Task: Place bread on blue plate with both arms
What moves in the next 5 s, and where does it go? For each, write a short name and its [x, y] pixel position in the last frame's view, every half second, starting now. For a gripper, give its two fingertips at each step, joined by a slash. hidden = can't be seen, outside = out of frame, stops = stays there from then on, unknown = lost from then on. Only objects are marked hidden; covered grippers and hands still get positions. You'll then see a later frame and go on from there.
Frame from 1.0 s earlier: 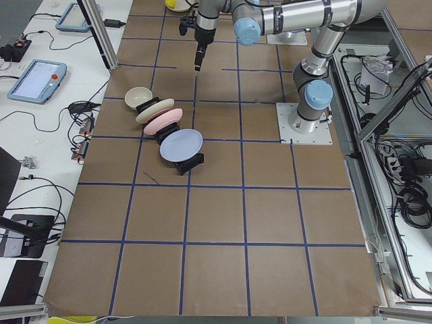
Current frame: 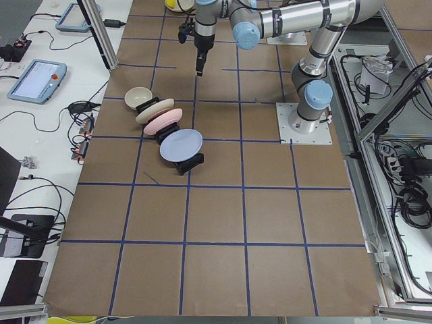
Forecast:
blue plate: [181, 145] [181, 145] [181, 145] [181, 145] [181, 145] [181, 145] [181, 145] [181, 145] [182, 144] [190, 138] [226, 90]
left gripper: [199, 76]/[200, 73] [195, 101]/[197, 98] [179, 126]/[182, 123] [161, 151]/[165, 148] [152, 167]/[156, 164] [155, 168]/[159, 164] [158, 168]/[161, 165] [161, 168]/[163, 166] [163, 167]/[165, 166] [171, 158]/[173, 157] [209, 108]/[211, 106]

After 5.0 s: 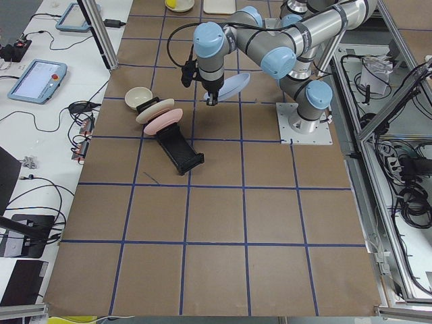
blue plate: [227, 88] [219, 71] [210, 54] [208, 51] [213, 61] stops
yellow bread: hidden hidden hidden hidden [206, 7] [207, 24] [209, 44] [211, 60] [212, 65] stops
left gripper: [211, 105]/[213, 103] [208, 85]/[209, 83] [205, 65]/[206, 63] [203, 55]/[204, 53] [203, 57]/[204, 55] [200, 65]/[200, 62] [196, 73]/[196, 70] [193, 78]/[193, 75] [193, 73]/[193, 70] [192, 69]/[193, 66] [193, 68]/[193, 65]
right gripper: outside outside outside outside [207, 9]/[207, 5] [208, 26]/[208, 21] [210, 46]/[210, 42] [212, 61]/[212, 56] [213, 60]/[213, 55] [210, 52]/[210, 47] outside

